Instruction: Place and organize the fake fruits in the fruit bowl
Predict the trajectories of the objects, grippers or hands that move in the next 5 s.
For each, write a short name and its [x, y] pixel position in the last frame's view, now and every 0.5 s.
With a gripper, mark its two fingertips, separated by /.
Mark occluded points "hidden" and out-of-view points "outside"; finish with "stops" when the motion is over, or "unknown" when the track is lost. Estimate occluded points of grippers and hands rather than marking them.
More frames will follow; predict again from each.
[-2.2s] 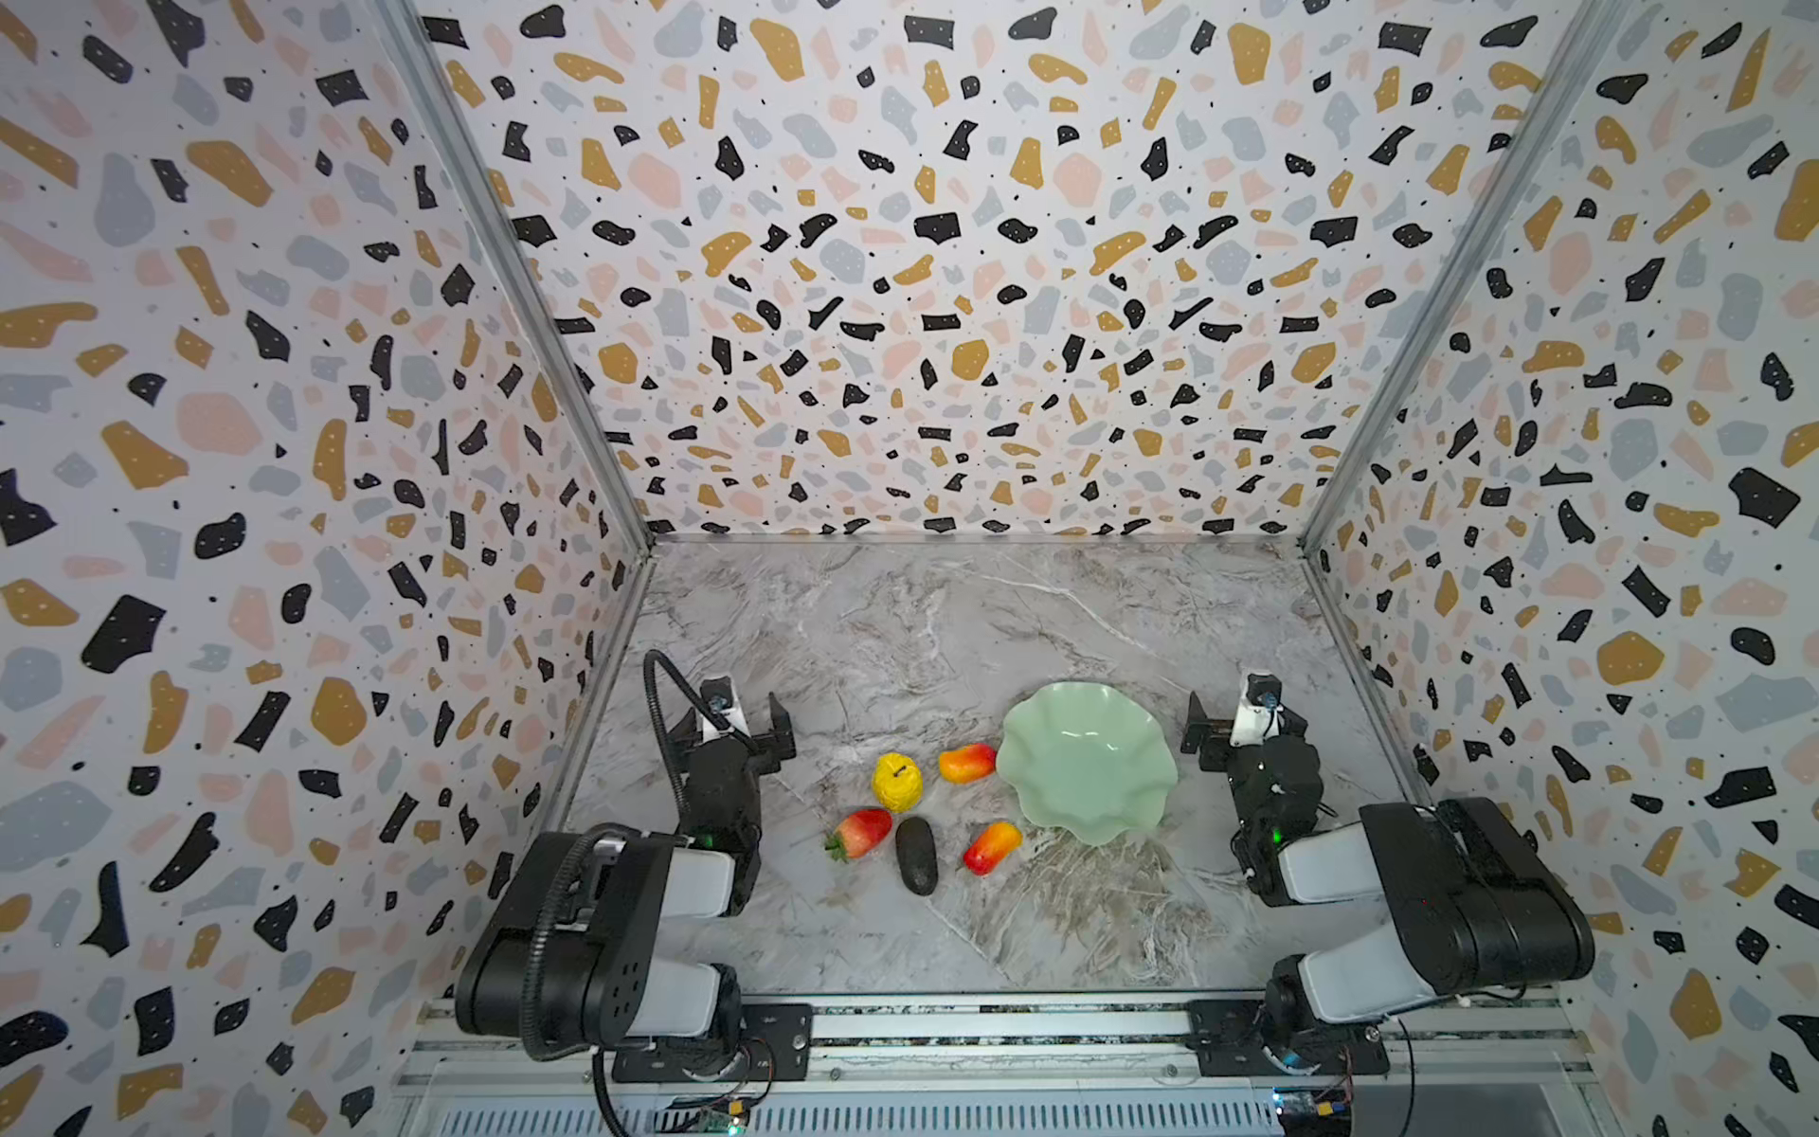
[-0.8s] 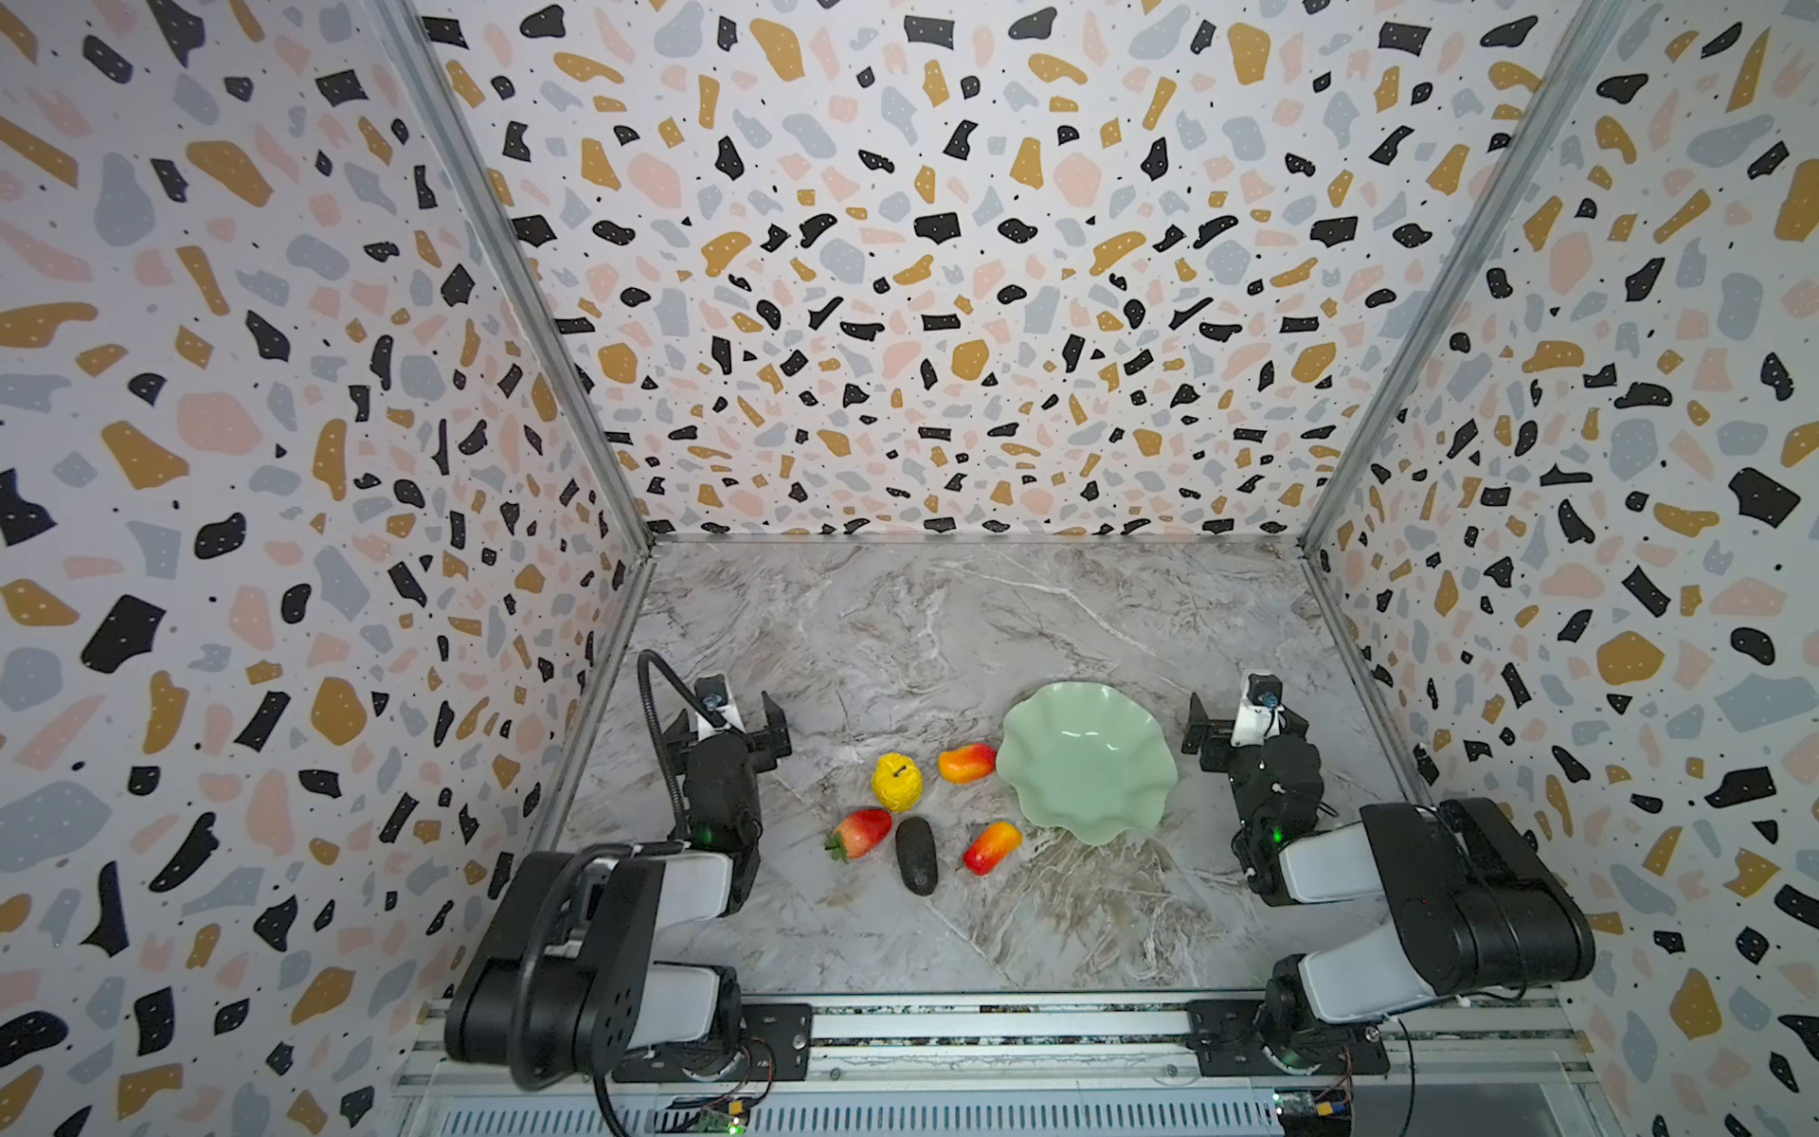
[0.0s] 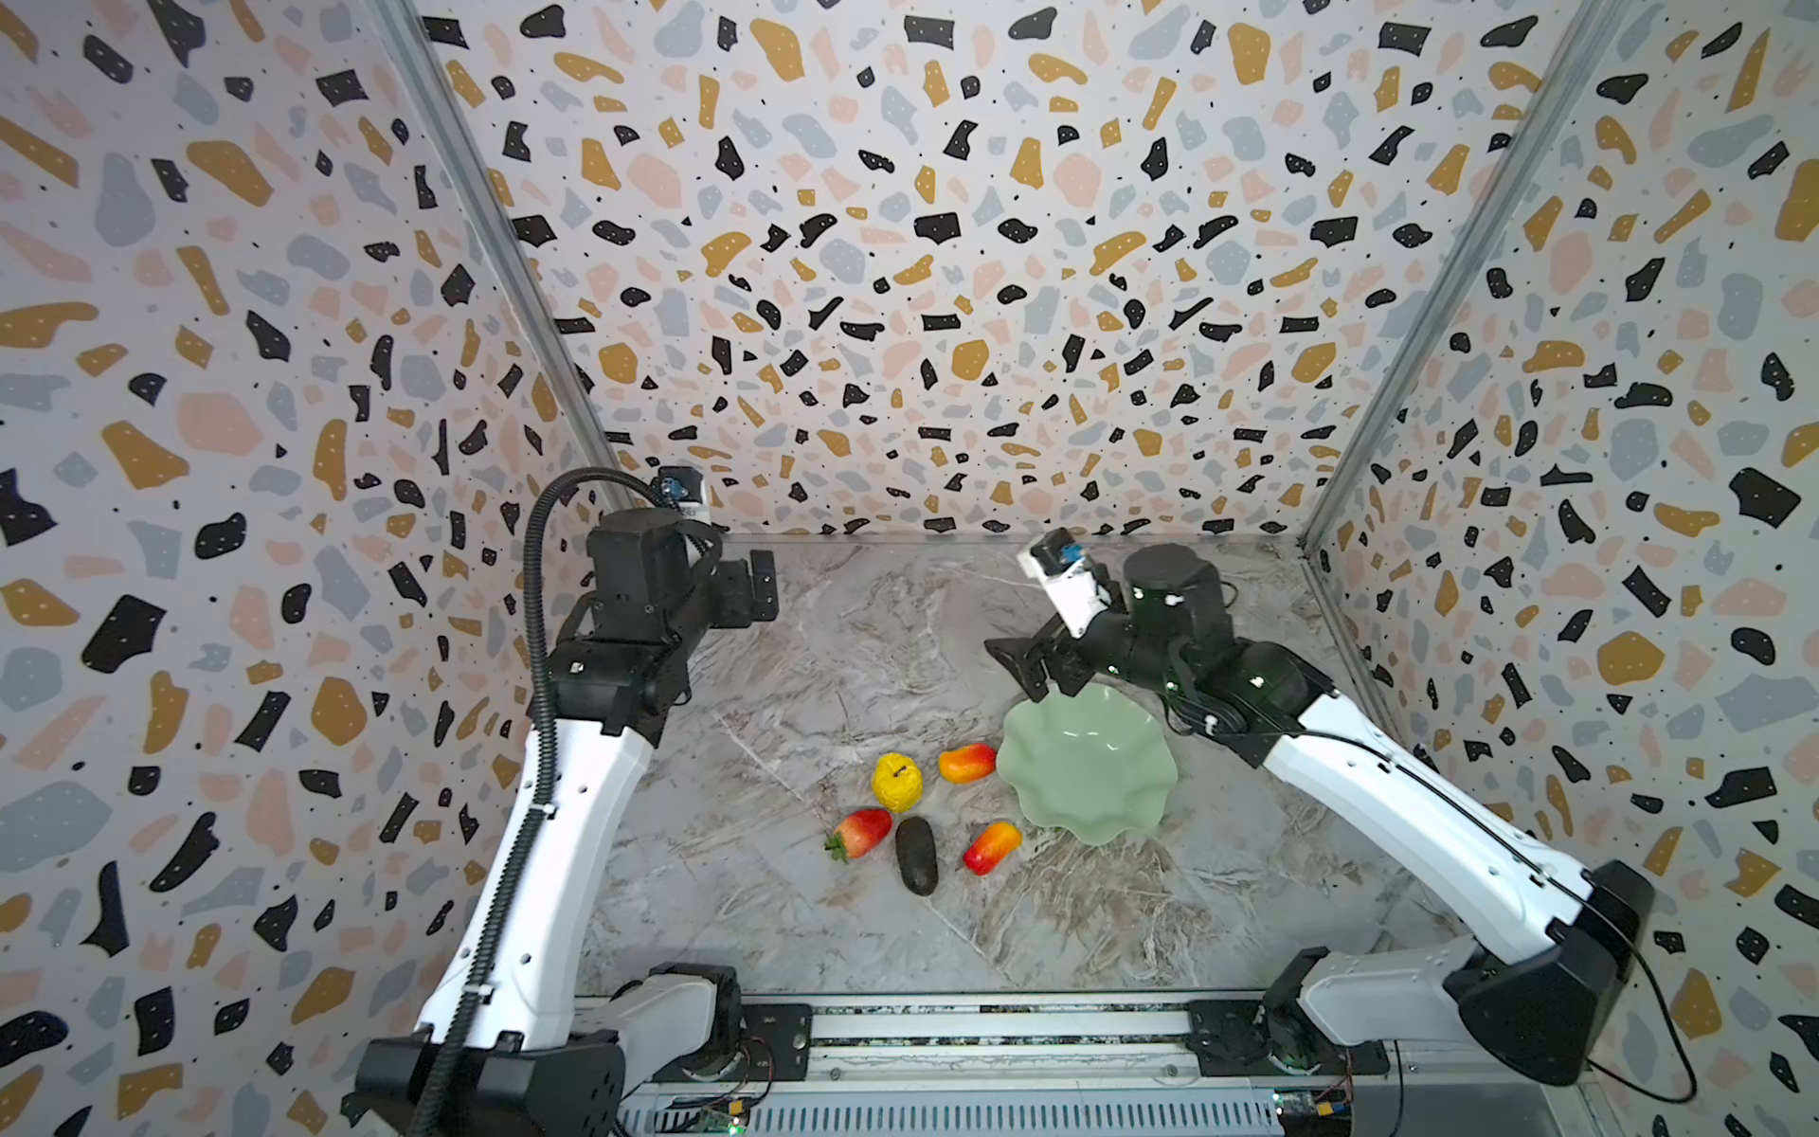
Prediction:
yellow lemon: [895, 779] [895, 779] [895, 779] hidden hidden hidden [952, 694] hidden hidden [1088, 765] hidden
left gripper: [699, 557]/[765, 554] [684, 559]/[749, 556] [662, 558]/[727, 556] [674, 577]/[740, 576] [696, 600]/[761, 600] [733, 613]/[798, 613] stops
right gripper: [986, 645]/[1052, 620] [936, 762]/[966, 720] [896, 814]/[907, 762] [883, 804]/[908, 765] [874, 796]/[910, 767] [906, 755]/[939, 728] [974, 728]/[1006, 703] [1061, 772]/[1096, 749] [1068, 778]/[1105, 758] [1059, 762]/[1108, 741] [979, 817]/[1015, 785]

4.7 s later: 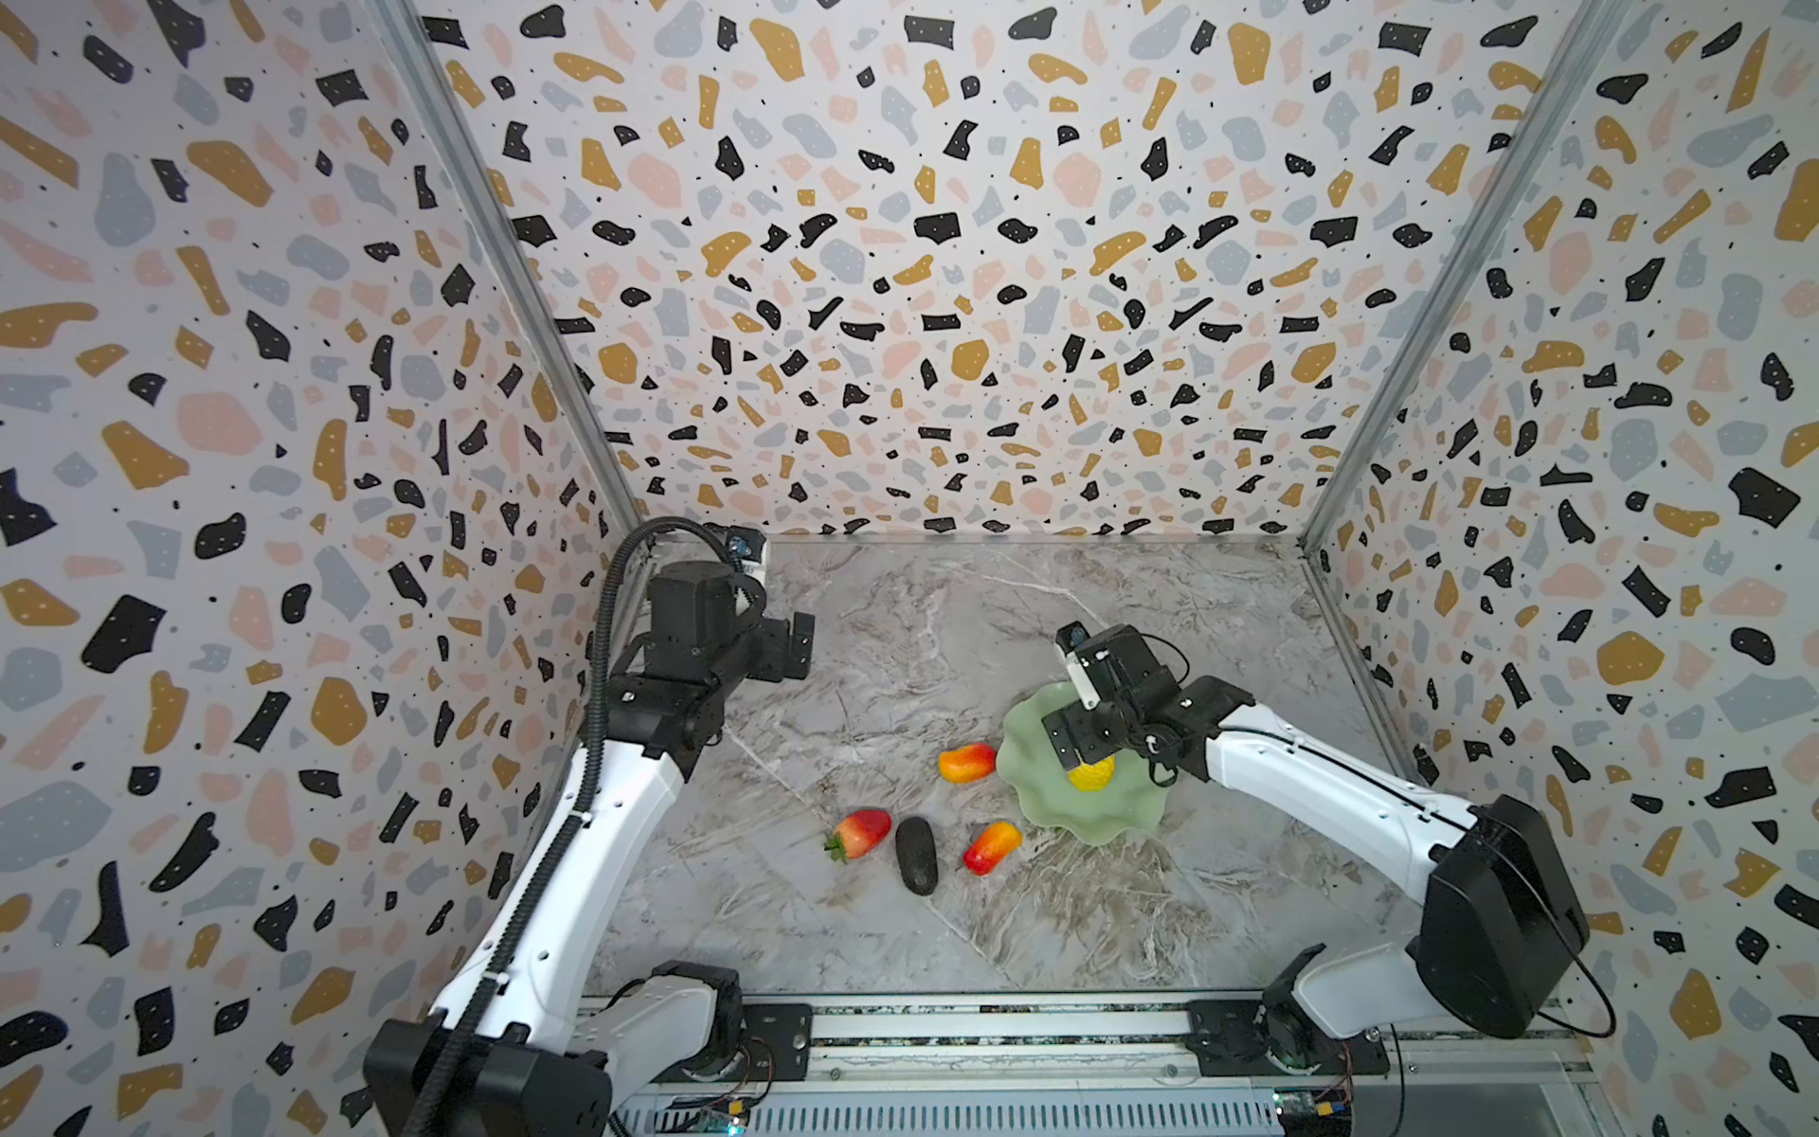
dark avocado: [915, 856] [915, 856] [915, 850] [915, 845] [998, 731] hidden hidden [1057, 776] stops
right gripper: [1054, 750]/[1106, 731] [929, 861]/[955, 821] [914, 856]/[945, 830] [899, 850]/[936, 838] [991, 752]/[1025, 732] [1028, 787]/[1062, 769] [1037, 798]/[1076, 779] [1021, 788]/[1067, 764] [974, 790]/[1015, 756] [936, 793]/[970, 751] [946, 793]/[978, 753]

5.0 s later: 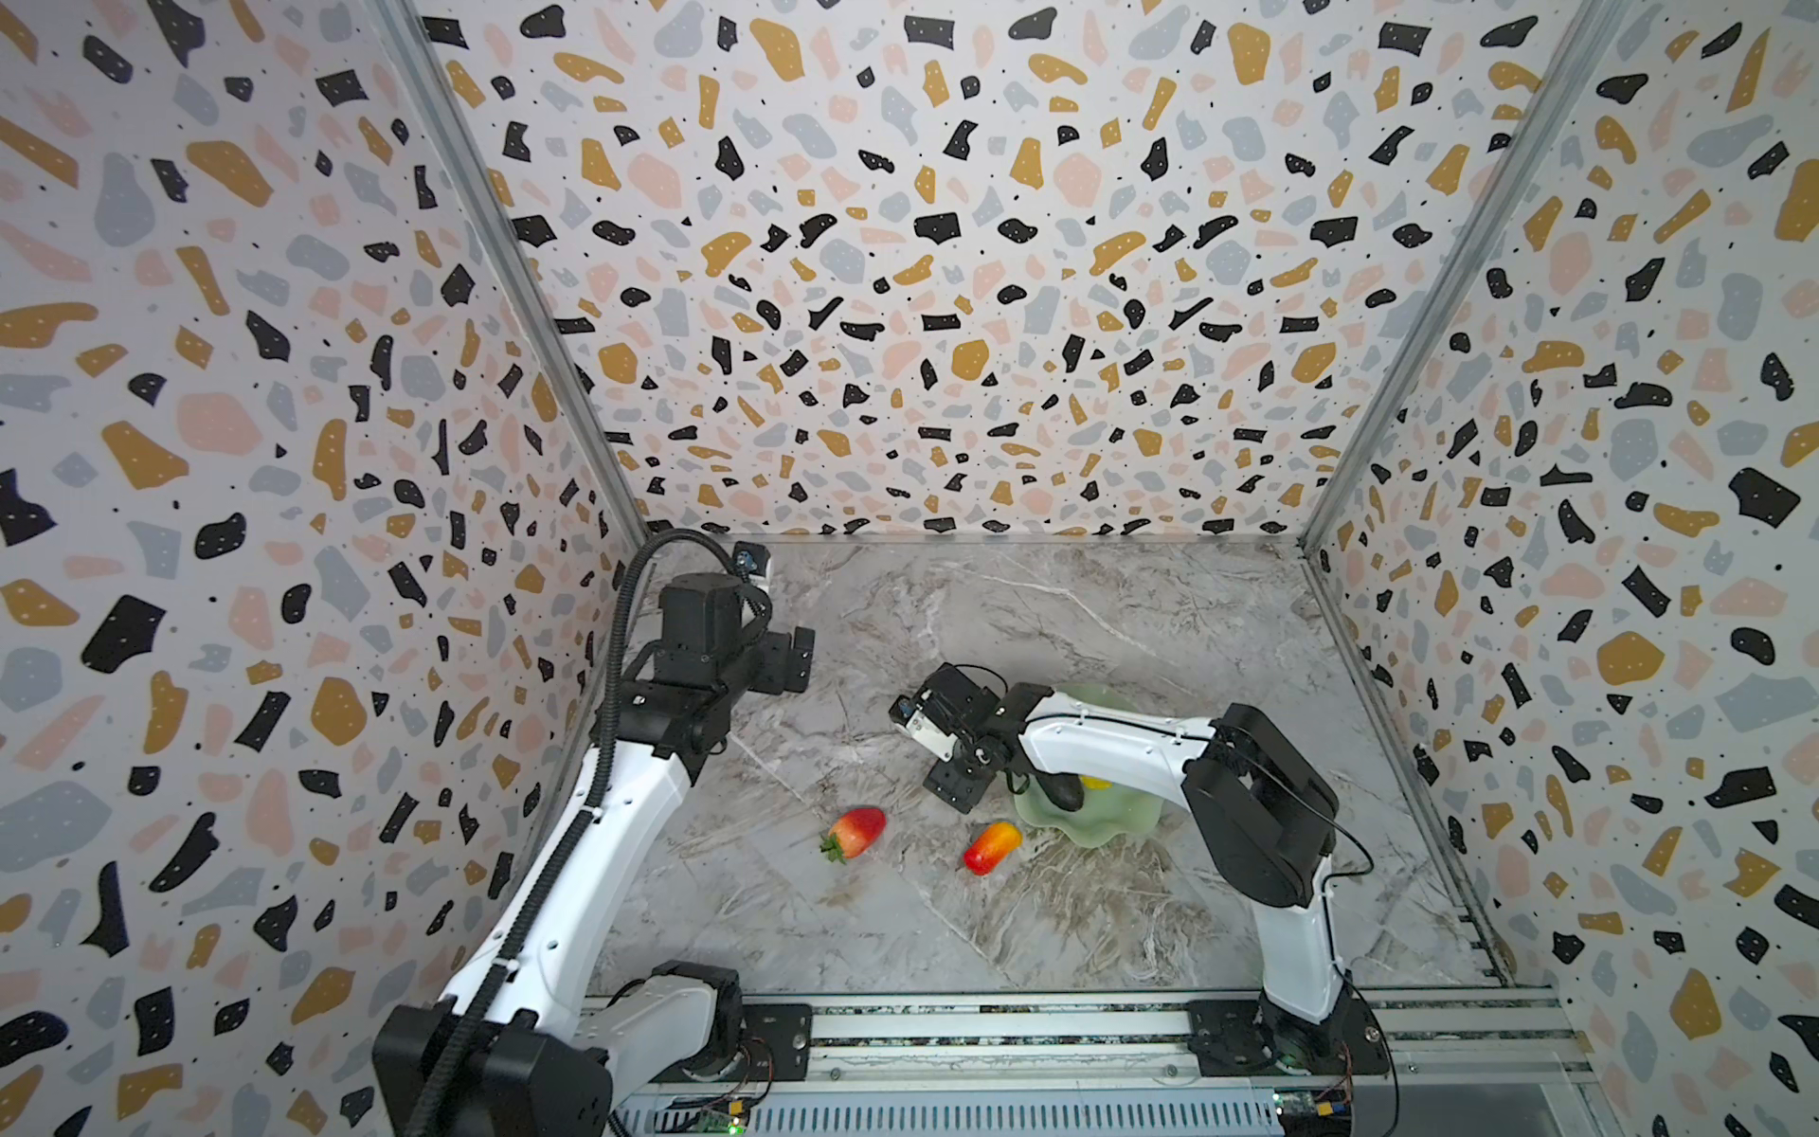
red-orange mango: hidden [975, 773] [975, 730] [1131, 722] [1137, 736] stops
right gripper: [946, 793]/[978, 753] [955, 787]/[983, 756] [955, 742]/[983, 716] [1114, 725]/[1148, 716] [1119, 736]/[1155, 728] [1113, 745]/[1152, 739] [1072, 737]/[1120, 727] [997, 852]/[1019, 808] [987, 902]/[982, 843] [986, 893]/[978, 844] [971, 875]/[967, 832]

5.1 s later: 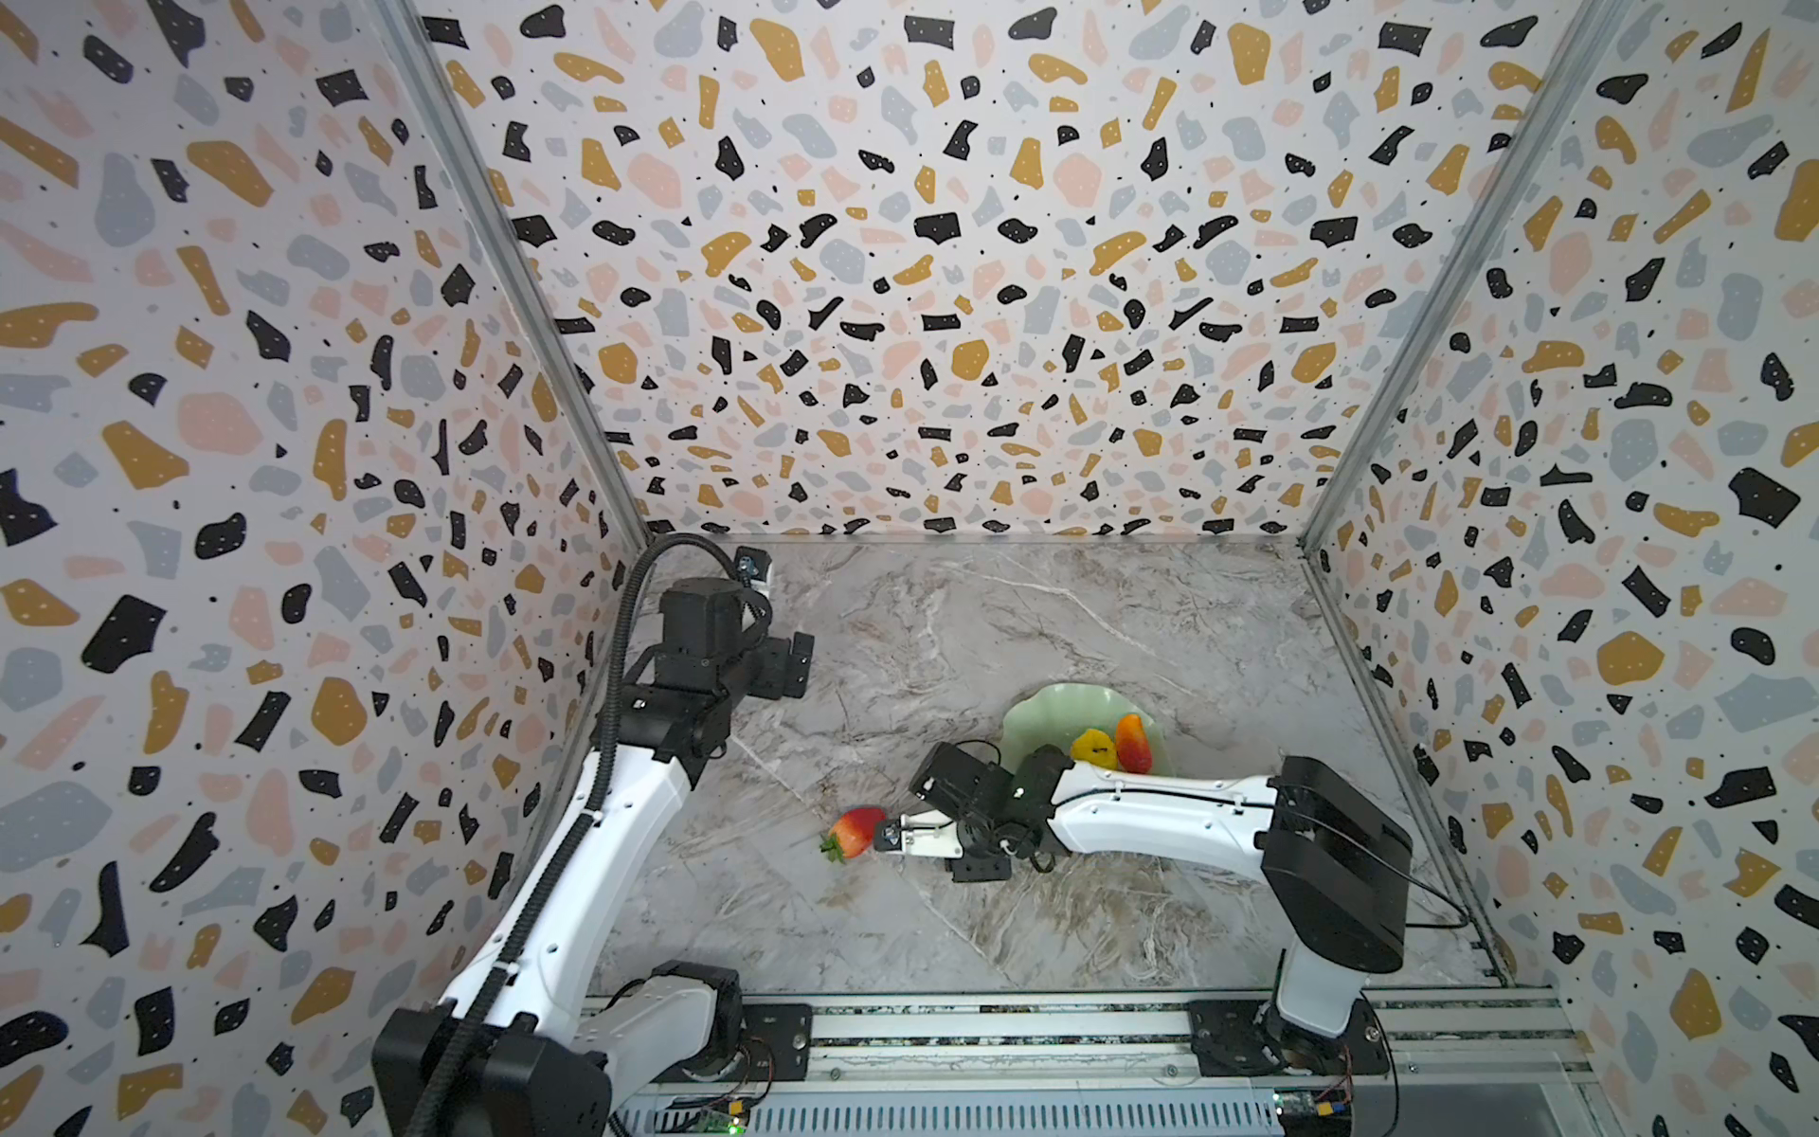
red strawberry: [853, 833] [853, 833] [853, 833] [853, 833] [853, 833] [853, 833] [853, 833] [853, 833] [853, 840] [892, 811] [1063, 699]
right gripper: [966, 870]/[964, 827] [1009, 731]/[1037, 702] [1032, 731]/[1063, 705] [1043, 733]/[1077, 711] [1037, 736]/[1083, 708] [968, 797]/[993, 754] [899, 858]/[903, 800] [864, 873]/[863, 816] [861, 865]/[856, 821] [899, 833]/[898, 793] [1057, 719]/[1080, 696]

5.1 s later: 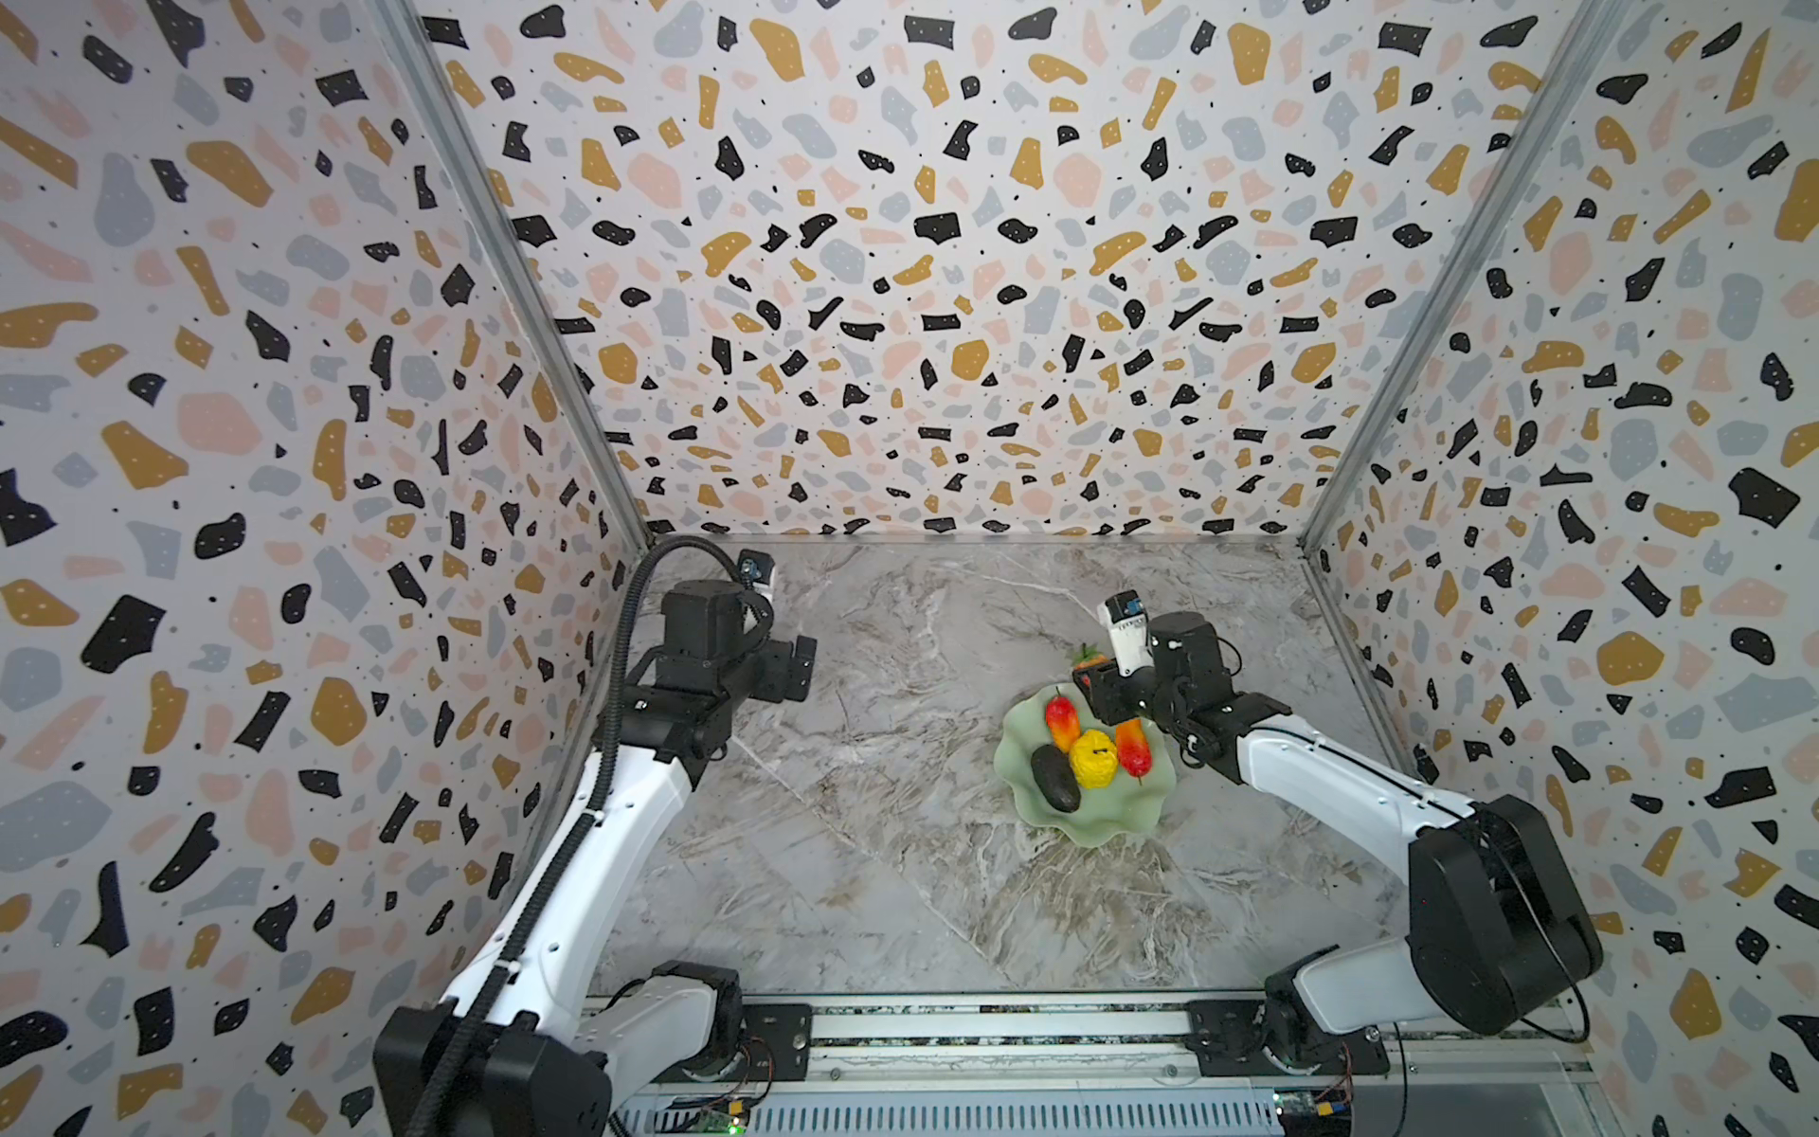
red strawberry: [1097, 677] [1099, 688] [1097, 717] stops
left gripper: [745, 640]/[810, 640] [745, 640]/[810, 640] [745, 640]/[810, 640] [745, 640]/[810, 640] [745, 640]/[810, 640] [745, 639]/[811, 639] [745, 637]/[811, 637] [729, 650]/[799, 649] [703, 690]/[779, 682] [688, 711]/[769, 700] [688, 708]/[770, 696]
right gripper: [1088, 696]/[1117, 677] [1083, 697]/[1120, 684] [1072, 695]/[1124, 696] [1087, 690]/[1143, 685] [1093, 743]/[1141, 732] [1095, 732]/[1147, 723] [1144, 671]/[1209, 673] [1218, 678]/[1294, 696] [1203, 693]/[1286, 705] [1191, 700]/[1281, 708] [1188, 696]/[1279, 705]

